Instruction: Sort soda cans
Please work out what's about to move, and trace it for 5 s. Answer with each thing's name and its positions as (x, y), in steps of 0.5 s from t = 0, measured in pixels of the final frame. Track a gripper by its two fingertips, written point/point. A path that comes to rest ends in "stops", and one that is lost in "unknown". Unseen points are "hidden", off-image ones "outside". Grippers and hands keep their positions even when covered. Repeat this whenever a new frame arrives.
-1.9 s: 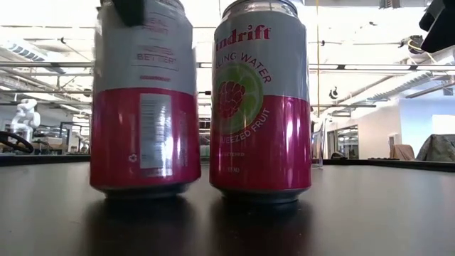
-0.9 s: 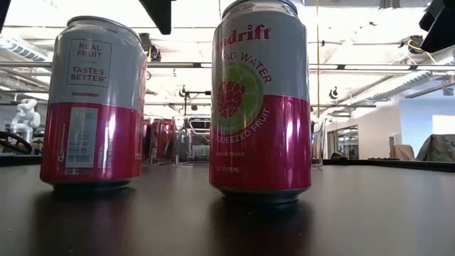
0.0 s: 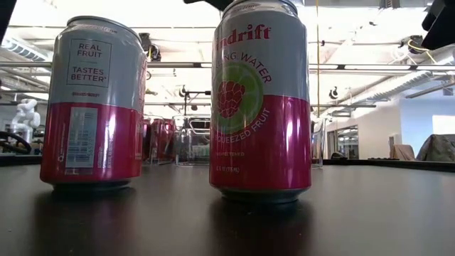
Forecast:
robot's left gripper: (241, 16)/outside (249, 20)/outside (274, 2)/outside outside outside (129, 10)/outside (102, 24)/outside (133, 52)/outside (138, 96)/(92, 74) (123, 130)/(59, 119) (142, 121)/(96, 100)
robot's right gripper: outside/(429, 45) outside/(429, 43) outside/(435, 41) outside/(436, 39) outside/(437, 37) outside/(445, 30) outside/(445, 6) outside/(432, 11) stops

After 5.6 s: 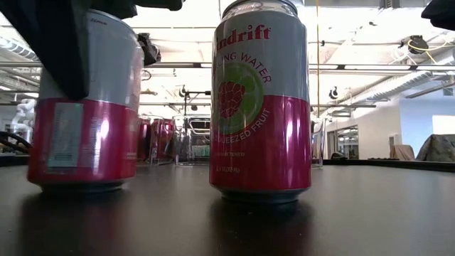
pink and white Spindrift can: (87, 100) (108, 70) (187, 24) (198, 47) (197, 97) (199, 125) (201, 136) (202, 140) stops
robot's left gripper: (126, 120)/(85, 99) (143, 85)/(122, 57) (193, 35)/(205, 13) (200, 58)/(207, 45) (200, 102)/(202, 95) (204, 127)/(205, 123) (205, 136)/(206, 134) (207, 135)/(209, 134) (204, 141)/(206, 139) stops
robot's right gripper: outside/(429, 13) outside/(425, 12) outside/(418, 12) outside/(405, 18) outside/(353, 45) outside/(342, 51) stops

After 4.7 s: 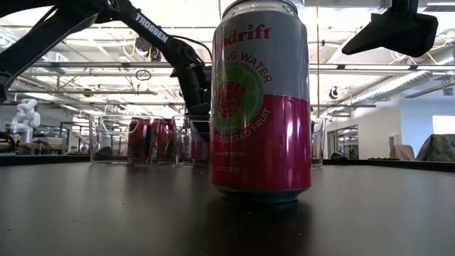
robot's left gripper: (204, 140)/(207, 140) (204, 140)/(207, 141) (204, 132)/(208, 132) (191, 108)/(199, 103) (200, 28)/(210, 5) outside outside (253, 47)/outside (251, 41)/outside (256, 58)/outside (256, 87)/(285, 33)
robot's right gripper: outside/(343, 52) outside/(343, 52) outside/(344, 53) outside/(353, 51) outside/(377, 42) outside/(399, 33) outside/(403, 31) outside/(409, 28) stops

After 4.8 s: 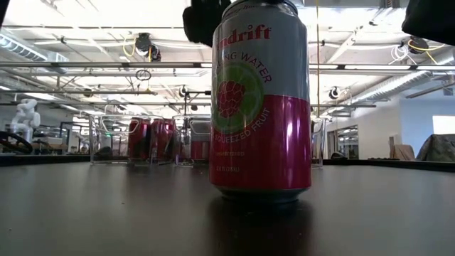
pink and white Spindrift can: (260, 100) (260, 100) (259, 101) (268, 47) (241, 35) (208, 82) (201, 117) (202, 129) (202, 140) stops
robot's left gripper: (257, 66)/(286, 3) (258, 90)/(288, 39) (260, 88)/(285, 48) (281, 46)/(306, 12) (227, 21)/(239, 3) (205, 82)/(213, 70) (196, 113)/(204, 105) (196, 129)/(205, 124) (197, 130)/(206, 126) (199, 131)/(208, 126) (196, 133)/(207, 128)
robot's right gripper: outside/(409, 28) outside/(409, 28) outside/(408, 28) outside/(408, 29) outside/(405, 30) outside/(359, 41) outside/(341, 52) (321, 2)/(335, 54) (317, 2)/(331, 54) stops

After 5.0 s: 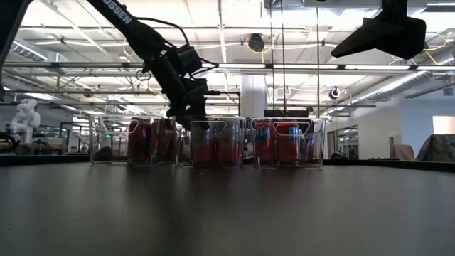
robot's left gripper: (196, 133)/(207, 128) (193, 114)/(205, 107) (171, 70)/(188, 53) (161, 23)/outside outside outside outside (37, 11)/outside outside outside outside
robot's right gripper: (317, 3)/(331, 55) (318, 2)/(332, 54) outside/(338, 54) outside/(355, 45) outside/(362, 43) stops

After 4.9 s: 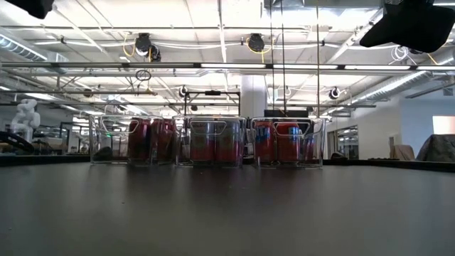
red can with blue label: hidden (0, 100) (23, 107) (153, 95) (231, 84) (256, 105) (264, 108) (263, 120) (262, 120) (261, 122) (259, 127)
robot's left gripper: outside outside (23, 102)/(28, 81) (148, 93)/(161, 78) (222, 82)/(235, 65) (249, 101)/(265, 90) (250, 108)/(270, 95) (250, 116)/(271, 102) (250, 116)/(270, 104) (250, 116)/(270, 106) (245, 128)/(266, 120)
robot's right gripper: outside/(362, 43) outside/(361, 43) outside/(365, 43) outside/(365, 43) outside/(365, 43) outside/(366, 43) outside/(367, 43) outside/(367, 44) outside/(367, 44) outside/(367, 44) outside/(374, 42)

